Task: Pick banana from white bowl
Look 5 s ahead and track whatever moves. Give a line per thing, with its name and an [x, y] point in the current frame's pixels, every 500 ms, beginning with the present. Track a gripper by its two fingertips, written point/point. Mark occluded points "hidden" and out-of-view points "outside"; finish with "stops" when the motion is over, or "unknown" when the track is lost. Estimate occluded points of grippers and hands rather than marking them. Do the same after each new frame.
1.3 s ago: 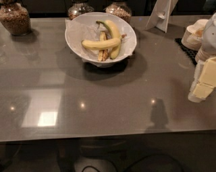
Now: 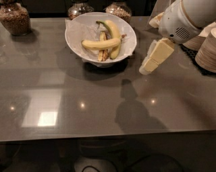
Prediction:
yellow banana: [102, 44] [102, 44] [102, 44] [102, 44] [102, 44] [102, 44] [102, 44] [102, 44] [102, 44] [103, 44] [106, 42]
robot gripper: [143, 72]/[151, 24] [132, 64]/[141, 17] [123, 60]/[131, 14] [115, 57]/[120, 13] [106, 50]/[109, 18] [101, 48]/[100, 30] [101, 55]/[101, 32] [104, 55]/[104, 35] [107, 53]/[106, 36] [108, 50]/[107, 37] [109, 49]/[109, 36]

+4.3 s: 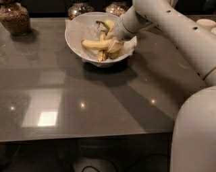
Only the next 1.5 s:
yellow banana: [102, 44] [105, 42] [108, 38] [110, 34]
robot gripper: [108, 51]/[106, 38] [109, 49]/[109, 36] [113, 45]/[113, 32] [116, 41]/[117, 28]

